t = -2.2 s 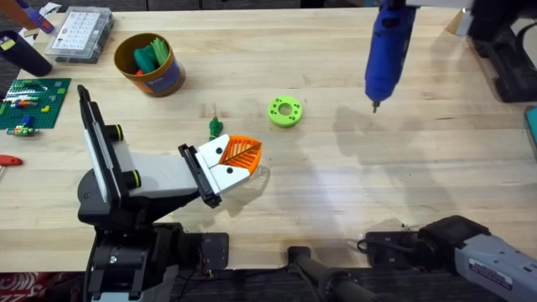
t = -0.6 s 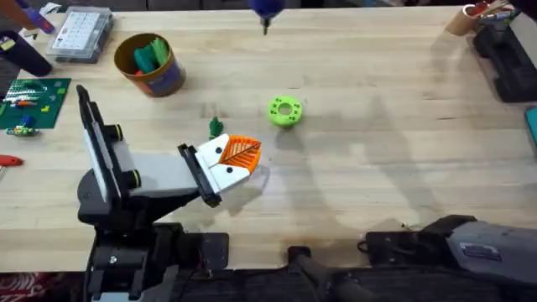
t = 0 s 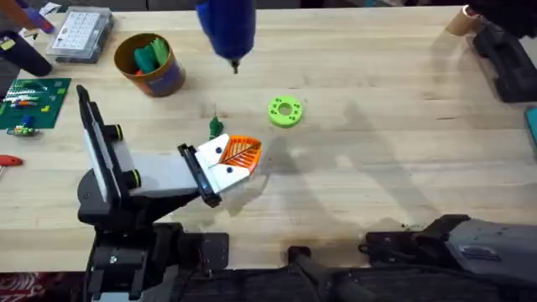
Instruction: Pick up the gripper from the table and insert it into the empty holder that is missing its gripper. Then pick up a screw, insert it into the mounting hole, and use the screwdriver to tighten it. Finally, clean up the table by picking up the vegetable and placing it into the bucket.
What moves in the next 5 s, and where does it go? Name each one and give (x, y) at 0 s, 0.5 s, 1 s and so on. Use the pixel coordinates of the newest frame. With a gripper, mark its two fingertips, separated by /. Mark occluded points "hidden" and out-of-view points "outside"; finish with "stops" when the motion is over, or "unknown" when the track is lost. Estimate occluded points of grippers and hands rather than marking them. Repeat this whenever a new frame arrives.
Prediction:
blue electric screwdriver: (225, 0) (189, 4) (178, 8) (170, 14) (159, 20) (157, 33) (155, 45) (157, 52) (158, 54) (160, 56) (165, 60)
robot's right gripper: outside outside outside outside outside outside (115, 16)/(112, 11) (133, 42)/(130, 37) (139, 46)/(137, 42) (141, 51)/(139, 47) (150, 59)/(149, 56)

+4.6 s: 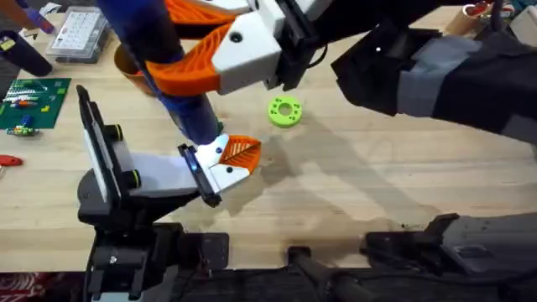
blue electric screwdriver: (160, 57) (166, 61) (170, 64) (170, 65) (171, 67) (172, 68) (173, 70) (174, 72) (174, 72) (176, 76) (177, 77)
robot's right gripper: (142, 52)/(140, 48) (154, 58)/(153, 55) (160, 62)/(159, 59) (162, 64)/(160, 60) (160, 61)/(159, 57) (160, 64)/(159, 61) (161, 66)/(160, 63) (162, 69)/(161, 66) (162, 70)/(161, 67) (164, 74)/(163, 71) (165, 76)/(164, 73)

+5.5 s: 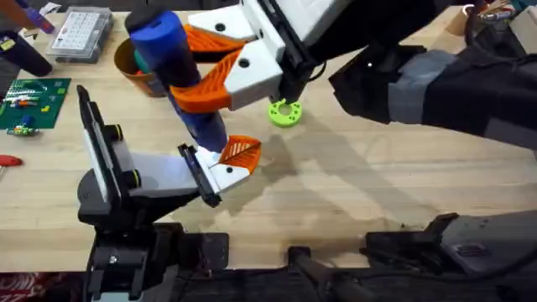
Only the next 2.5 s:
blue electric screwdriver: (177, 79) (176, 78) (176, 77) (176, 77) (161, 27) (169, 22)
robot's right gripper: (166, 78)/(164, 75) (166, 78)/(164, 75) (165, 77)/(163, 74) (166, 80)/(164, 77) outside outside

